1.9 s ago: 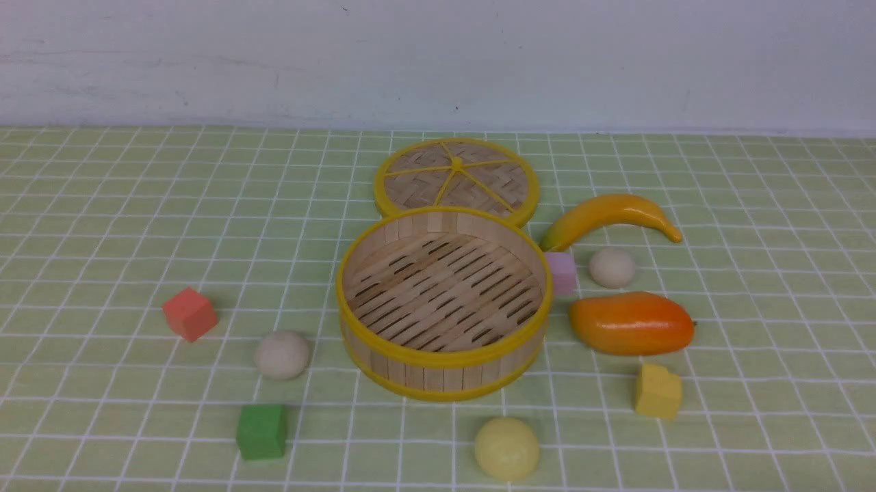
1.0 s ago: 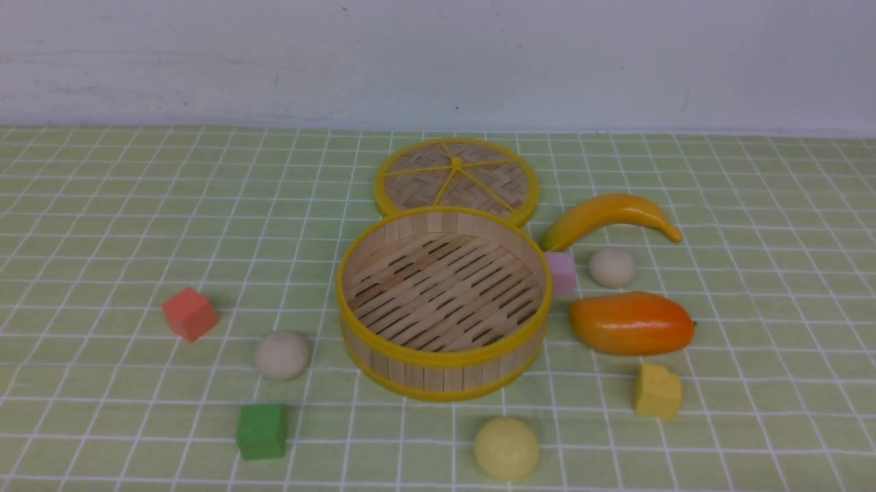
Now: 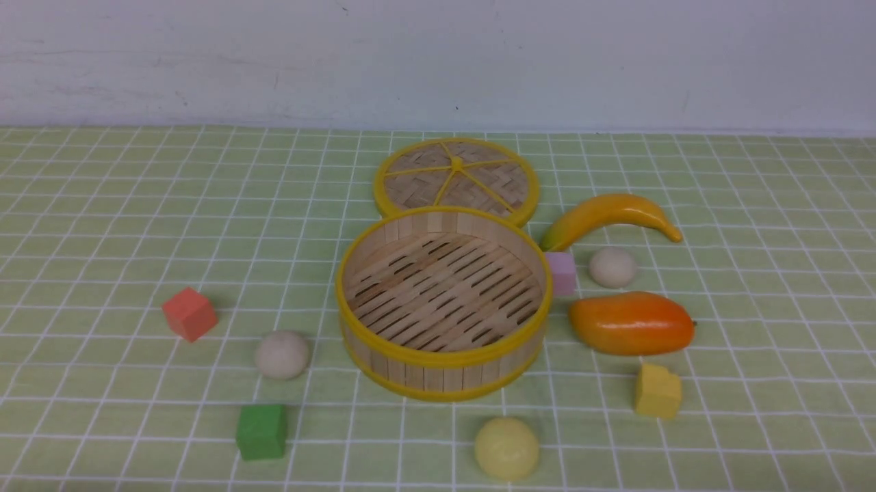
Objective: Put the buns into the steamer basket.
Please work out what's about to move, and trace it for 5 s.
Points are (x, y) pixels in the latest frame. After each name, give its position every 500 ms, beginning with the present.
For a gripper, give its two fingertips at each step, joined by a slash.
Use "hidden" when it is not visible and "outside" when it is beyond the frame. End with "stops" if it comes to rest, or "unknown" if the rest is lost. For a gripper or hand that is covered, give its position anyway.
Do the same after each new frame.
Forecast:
white bun: (612, 267) (612, 267) (612, 267) (612, 267) (612, 267) (612, 267) (613, 268) (613, 268) (593, 169) (486, 273) (483, 282)
robot's left gripper: outside outside outside (79, 270)/(110, 254) (138, 358)/(169, 344) (150, 391)/(182, 376) stops
robot's right gripper: outside outside outside (865, 184)/outside (662, 209)/(688, 207) (609, 245)/(632, 244) (602, 258)/(624, 257) (613, 259)/(615, 259) (594, 158)/(595, 158) (486, 259)/(488, 259) (490, 251)/(526, 242)

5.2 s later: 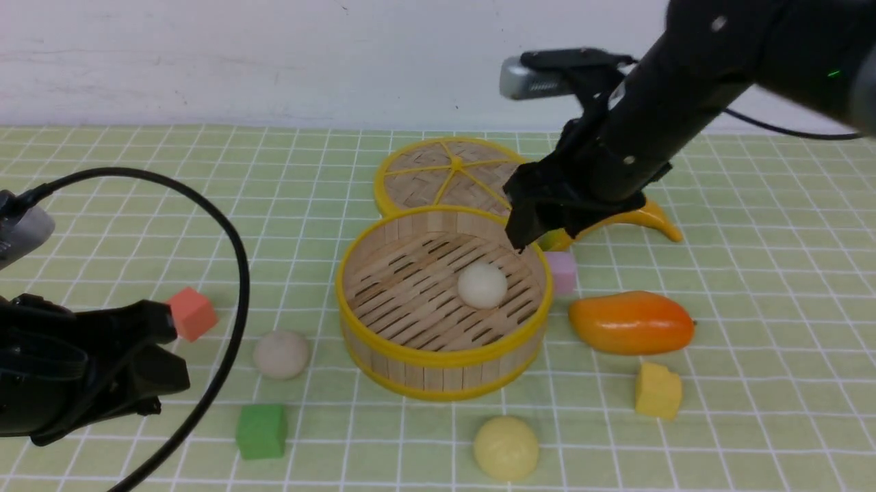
yellow bun: (506, 448) (506, 448) (508, 449) (498, 408) (471, 340) (446, 328) (436, 323) stops
white bun: (282, 354) (282, 354) (282, 354) (282, 354) (282, 354) (282, 354) (282, 354) (282, 354) (283, 356) (287, 345) (334, 306)
robot's left gripper: (151, 392)/(182, 376) (151, 392)/(182, 376) (151, 392)/(182, 376) (150, 392)/(182, 376) (150, 389)/(182, 373) (149, 382)/(180, 367) (169, 342)/(201, 330) (235, 311)/(264, 305) (268, 341)/(294, 335) (285, 343)/(286, 342) (330, 216)/(330, 216)
robot's right gripper: (514, 239)/(562, 227) (489, 410)/(533, 378) (499, 438)/(523, 424) (513, 430)/(514, 429) (446, 262)/(448, 261) (425, 314)/(438, 308) (440, 246)/(488, 224) (506, 238)/(562, 217) (569, 301)/(623, 274) stops

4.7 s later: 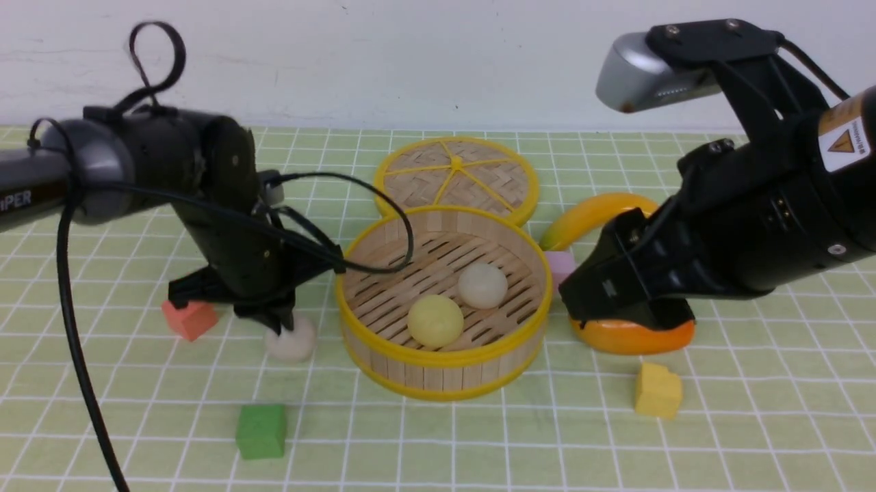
white bun: (290, 338) (363, 285) (395, 270) (397, 276) stops
robot's left gripper: (287, 319)/(287, 319) (373, 216)/(373, 216) (381, 261)/(401, 256) (344, 208)/(386, 197) (182, 183)/(182, 183) outside outside outside outside outside outside
robot's right gripper: (570, 302)/(624, 275) (567, 300)/(621, 273) (574, 304)/(628, 276) (700, 263)/(704, 262) (831, 318)/(831, 318) (845, 399)/(846, 398) (838, 413)/(841, 412) (838, 413)/(841, 412) (837, 415)/(842, 412) (836, 415)/(843, 411) (850, 408)/(857, 405)

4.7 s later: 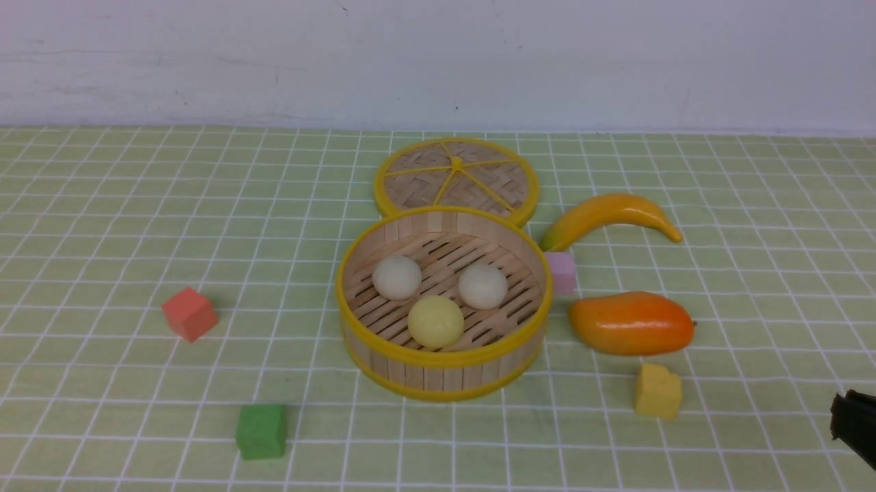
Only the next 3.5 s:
robot's right gripper: (836, 415)/(843, 411) outside outside outside outside stops

